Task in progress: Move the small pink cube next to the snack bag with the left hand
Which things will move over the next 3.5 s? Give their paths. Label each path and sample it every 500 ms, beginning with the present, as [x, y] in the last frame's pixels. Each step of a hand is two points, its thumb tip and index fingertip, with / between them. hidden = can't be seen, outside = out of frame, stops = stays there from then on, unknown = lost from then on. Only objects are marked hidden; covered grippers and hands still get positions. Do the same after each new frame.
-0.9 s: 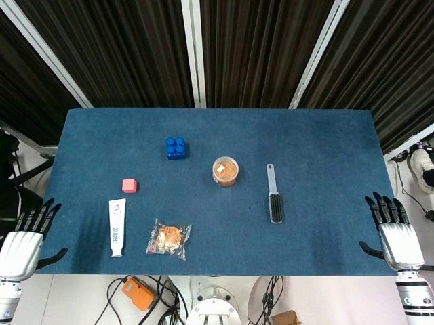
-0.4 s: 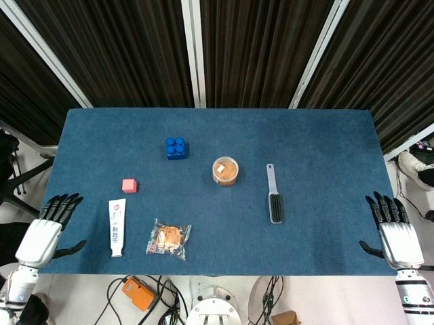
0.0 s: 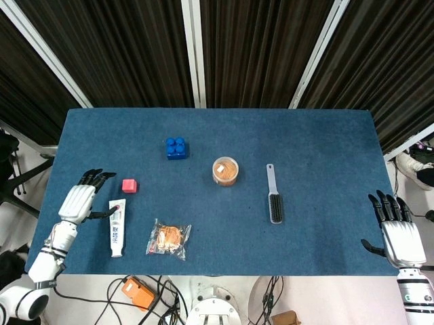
small pink cube: [130, 186] [130, 186] [130, 186] [146, 187] [167, 206] [165, 213] stops
left robot hand: [117, 207]/[116, 174] [128, 198]/[127, 171] [130, 194]/[131, 178] [147, 194]/[147, 179] [168, 213]/[170, 198] [163, 220]/[166, 204] [158, 218]/[161, 197] [155, 216]/[158, 193]

